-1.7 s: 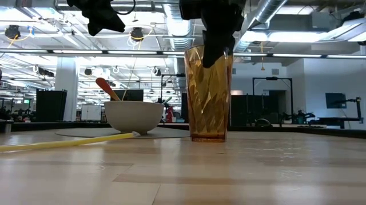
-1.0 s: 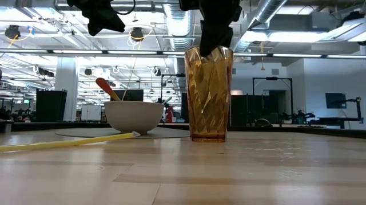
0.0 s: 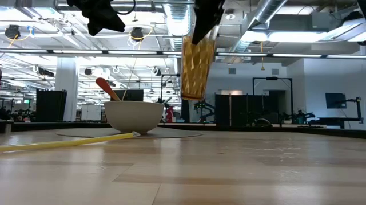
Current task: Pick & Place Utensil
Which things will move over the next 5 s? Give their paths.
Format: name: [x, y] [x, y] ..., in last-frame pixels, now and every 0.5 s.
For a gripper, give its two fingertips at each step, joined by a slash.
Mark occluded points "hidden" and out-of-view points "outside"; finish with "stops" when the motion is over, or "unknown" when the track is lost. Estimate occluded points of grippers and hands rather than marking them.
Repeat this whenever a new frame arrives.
amber plastic cup: [197, 63] [187, 85] [178, 99] [175, 103] [170, 105] stops
robot's left gripper: [123, 31]/[124, 28] [123, 31]/[124, 28] [123, 31]/[124, 28] [124, 30]/[124, 27] [124, 30]/[124, 27] [124, 29]/[124, 26] [109, 22]/[107, 16] [65, 81]/[64, 76] [95, 115]/[95, 109] [115, 139]/[115, 132] [119, 136]/[118, 133]
robot's right gripper: [194, 44]/[194, 44] [180, 61]/[180, 61] [178, 77]/[178, 77] [176, 84]/[176, 85] [173, 78]/[175, 78] [183, 32]/[183, 34] [213, 39]/[211, 44] [222, 44]/[220, 48] [214, 30]/[212, 32] [212, 26]/[210, 27] [212, 26]/[210, 27]

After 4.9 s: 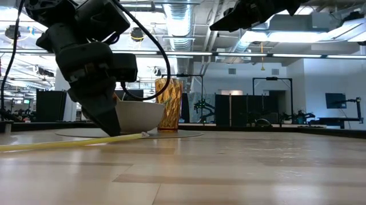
yellow straw: [72, 143] [72, 143] [73, 141] [68, 96] [101, 37] [149, 26] [168, 41] [172, 71] [171, 90] [170, 94] [170, 94]
robot's left gripper: [119, 136]/[118, 132] [120, 138]/[118, 134] [119, 142]/[117, 140] [123, 105]/[123, 105] outside outside [170, 14]/[170, 14] [174, 27]/[174, 26] [172, 21]/[174, 18] outside [93, 5]/[93, 5]
robot's right gripper: [212, 26]/[210, 27] [212, 26]/[210, 27] [212, 25]/[210, 28] [212, 18]/[210, 22] [216, 21]/[213, 26] [218, 24]/[215, 29] [218, 25]/[215, 29] [219, 26]/[216, 31] [219, 26]/[216, 31] [243, 27]/[239, 32] [266, 13]/[262, 17]

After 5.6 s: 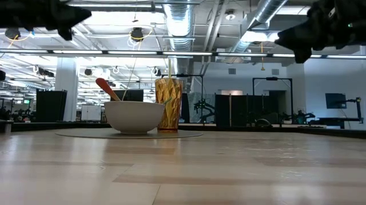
robot's left gripper: [91, 14]/[91, 14] [98, 28]/[98, 28] [103, 39]/[103, 39] [107, 52]/[107, 52] [109, 57]/[108, 57] stops
robot's right gripper: [277, 36]/[274, 41] [279, 51]/[277, 56] [278, 61]/[276, 65] stops

